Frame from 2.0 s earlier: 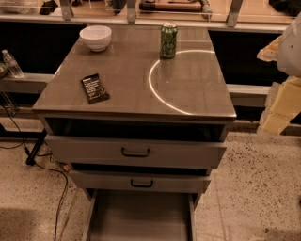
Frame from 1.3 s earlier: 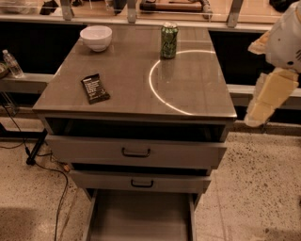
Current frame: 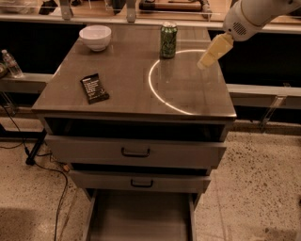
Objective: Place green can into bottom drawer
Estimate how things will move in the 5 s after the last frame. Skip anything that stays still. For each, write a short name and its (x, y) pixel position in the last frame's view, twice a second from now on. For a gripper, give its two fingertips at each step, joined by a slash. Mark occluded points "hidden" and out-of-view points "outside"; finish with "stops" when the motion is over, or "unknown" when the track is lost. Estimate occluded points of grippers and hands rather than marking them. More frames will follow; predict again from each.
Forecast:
green soda can: (168, 41) (168, 41) (168, 41) (168, 41) (168, 41) (169, 40) (172, 37) (180, 36) (206, 48) (228, 59) (236, 67)
robot gripper: (200, 67)/(217, 32) (190, 59)/(207, 31) (180, 53)/(194, 30) (169, 48)/(180, 29) (158, 43)/(166, 28) (158, 38)/(163, 30) (162, 34)/(166, 27) (170, 33)/(175, 26) (196, 46)/(201, 36) (217, 56)/(222, 46) (225, 65)/(230, 54)

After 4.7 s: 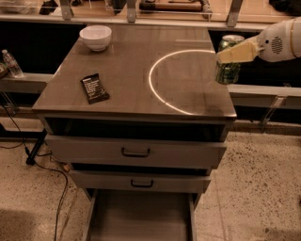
green soda can: (230, 60) (239, 71) (262, 90) (280, 107) (278, 111) (272, 141) (264, 165) (254, 183) (247, 193) (235, 208) (224, 224)
robot gripper: (218, 57)/(223, 47) (228, 69)/(233, 58) (251, 91)/(256, 77) (271, 109)/(275, 93) (268, 112)/(273, 96) (264, 146)/(268, 125) (259, 173)/(261, 146) (250, 190)/(250, 164) (243, 201)/(243, 174) (233, 217)/(232, 190) (223, 234)/(222, 206)

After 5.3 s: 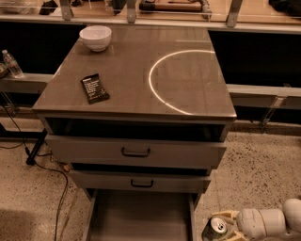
green soda can: (214, 231) (211, 232) (201, 236) (190, 239) (178, 239) (164, 239) (148, 239) (140, 239) (135, 239) (135, 239) (135, 234)
robot gripper: (214, 239)/(212, 215) (211, 239)/(208, 217) (200, 239)/(199, 221) (189, 239)/(186, 227) (176, 239)/(174, 231) (162, 239)/(160, 234) (145, 239)/(144, 235) (137, 239)/(136, 236) (132, 239)/(131, 236) (132, 239)/(131, 231) (132, 239)/(132, 225)

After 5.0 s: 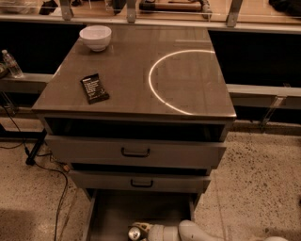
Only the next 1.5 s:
robot gripper: (132, 239)/(132, 225) (142, 239)/(144, 215) (152, 239)/(156, 205) (159, 239)/(164, 199)

